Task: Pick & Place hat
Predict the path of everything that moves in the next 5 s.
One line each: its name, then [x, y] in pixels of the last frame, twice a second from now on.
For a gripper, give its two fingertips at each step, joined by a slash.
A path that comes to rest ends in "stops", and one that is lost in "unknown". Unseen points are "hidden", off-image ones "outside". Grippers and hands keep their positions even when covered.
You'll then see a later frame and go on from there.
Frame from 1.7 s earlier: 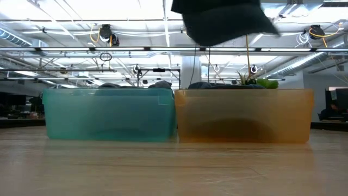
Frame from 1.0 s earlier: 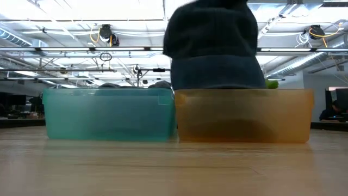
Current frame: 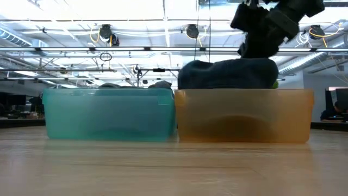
navy baseball cap: [229, 88] [229, 88] [228, 91] [227, 100] stops
robot's left gripper: outside outside outside outside outside outside [103, 16]/[106, 12] [87, 41]/[99, 37] [89, 71]/[104, 70] [103, 92]/[118, 89] [106, 107]/[119, 102]
robot's right gripper: [236, 73]/[236, 73] [223, 43]/[222, 47] [219, 55]/[216, 60] [216, 99]/[214, 101] [213, 63]/[211, 68] outside outside outside outside outside outside

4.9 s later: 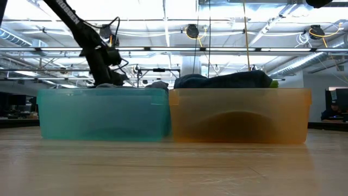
gray baseball cap: hidden hidden hidden hidden [128, 94] [133, 63] hidden hidden hidden hidden hidden
teal plastic bin: [104, 114] [104, 114] [102, 114] [95, 113] stops
robot's left gripper: [106, 106]/[120, 102] [107, 110]/[119, 102] [120, 114]/[127, 103] [123, 109]/[124, 108] [123, 84]/[124, 84] [116, 37]/[116, 36] outside outside outside outside outside

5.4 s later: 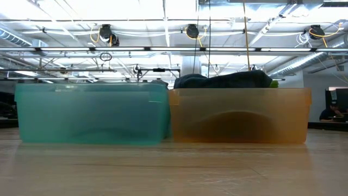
gray baseball cap: hidden hidden hidden hidden hidden [157, 0] hidden hidden hidden [113, 0] [125, 1]

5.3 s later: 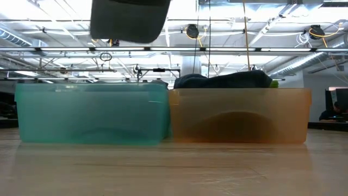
gray baseball cap: [132, 1] [124, 35] [123, 54] [124, 82] [126, 85] [126, 85] [124, 93] [119, 113] [113, 113] stops
robot's left gripper: outside outside [137, 7]/[137, 7] [128, 64]/[128, 64] [139, 60]/[142, 49] [140, 44]/[142, 19] [126, 75]/[129, 60] [121, 124]/[128, 125] [129, 102]/[136, 90] [139, 57]/[145, 38] [133, 12]/outside

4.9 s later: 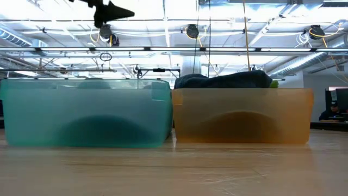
gray baseball cap: hidden hidden hidden hidden hidden hidden [177, 63] [163, 10] [161, 0] [161, 0] hidden
robot's left gripper: [137, 16]/outside [127, 6]/outside [125, 4]/outside outside outside outside outside outside outside outside outside
robot's right gripper: outside [201, 14]/[205, 19] [200, 57]/[200, 54] [203, 92]/[198, 89] [202, 116]/[198, 112] [200, 110]/[200, 109] [193, 63]/[193, 63] outside outside outside outside

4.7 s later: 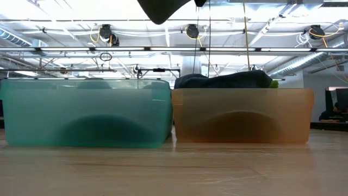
gray baseball cap: [161, 0] hidden hidden hidden hidden [114, 19] [116, 44] [118, 70] [119, 85] [121, 89] [121, 90]
robot's left gripper: outside outside outside outside outside outside outside [124, 37]/[124, 36] [125, 71]/[125, 71] [132, 78]/[131, 77] [138, 42]/[138, 27]

